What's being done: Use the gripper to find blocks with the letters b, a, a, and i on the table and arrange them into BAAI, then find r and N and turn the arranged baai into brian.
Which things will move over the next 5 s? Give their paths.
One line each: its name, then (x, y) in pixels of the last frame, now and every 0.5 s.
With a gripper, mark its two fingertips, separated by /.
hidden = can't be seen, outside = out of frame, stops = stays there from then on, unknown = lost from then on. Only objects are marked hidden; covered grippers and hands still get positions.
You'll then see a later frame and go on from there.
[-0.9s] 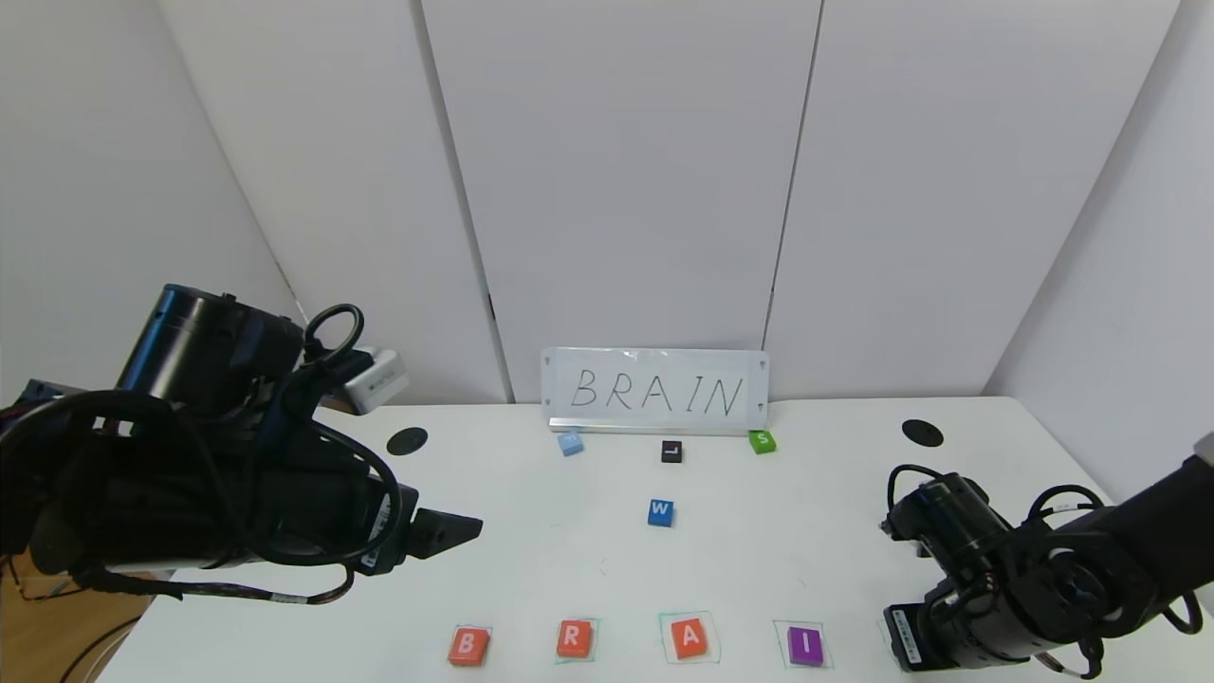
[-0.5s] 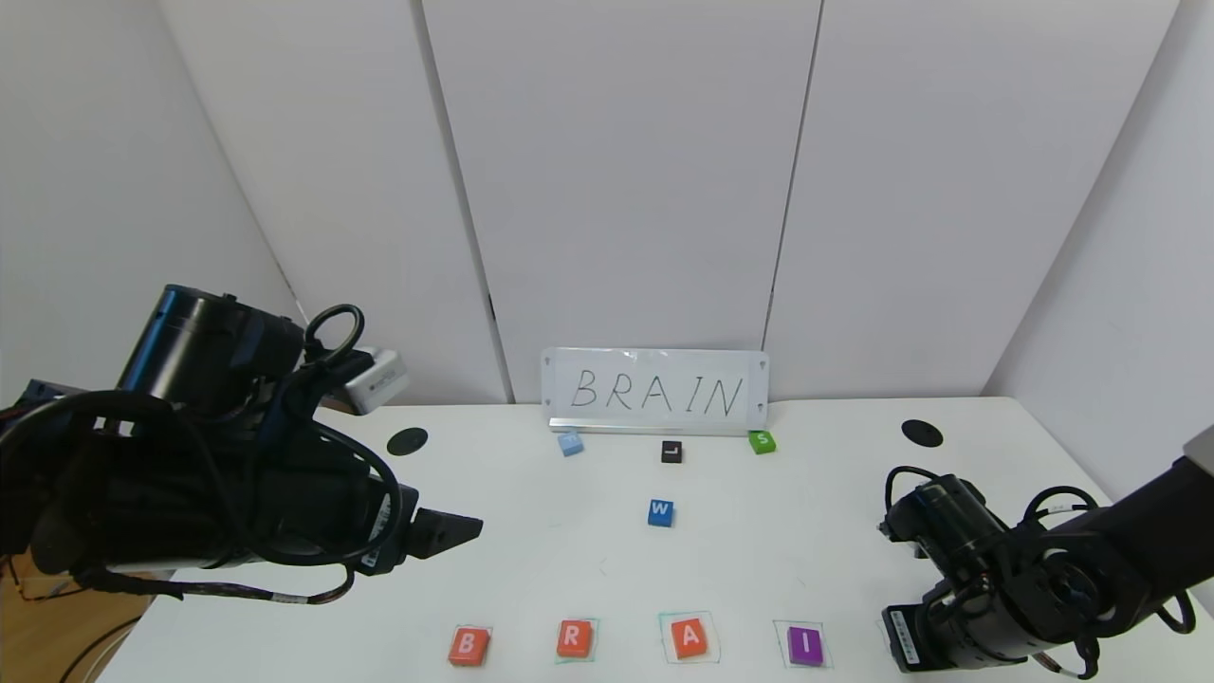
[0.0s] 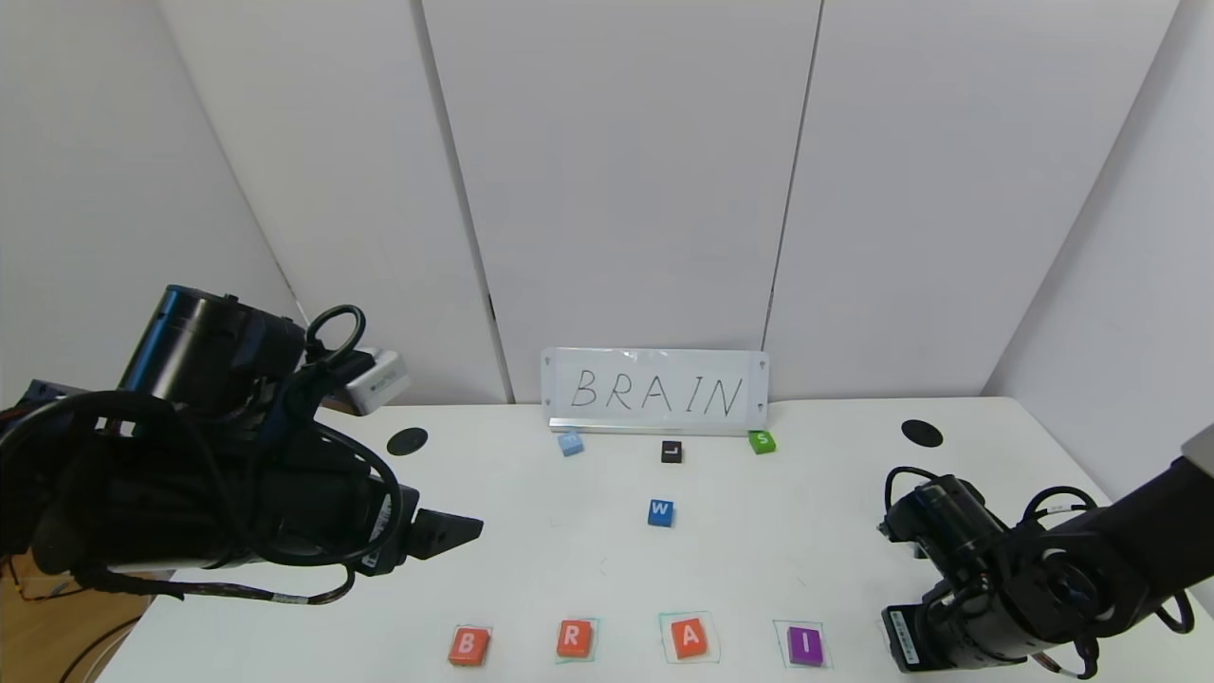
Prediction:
robot's left gripper: (374, 500)/(466, 529) (374, 500)/(466, 529) (374, 501)/(466, 529) (374, 500)/(466, 529) (369, 496)/(462, 527) (298, 496)/(402, 536) (88, 560)/(212, 627) outside outside stops
robot's right gripper: (920, 662)/(949, 661) (897, 660)/(967, 658) (886, 657)/(970, 655) (885, 655)/(975, 655) (885, 634)/(979, 634) (925, 612)/(1033, 614) (1067, 633)/(1198, 634) outside outside stops

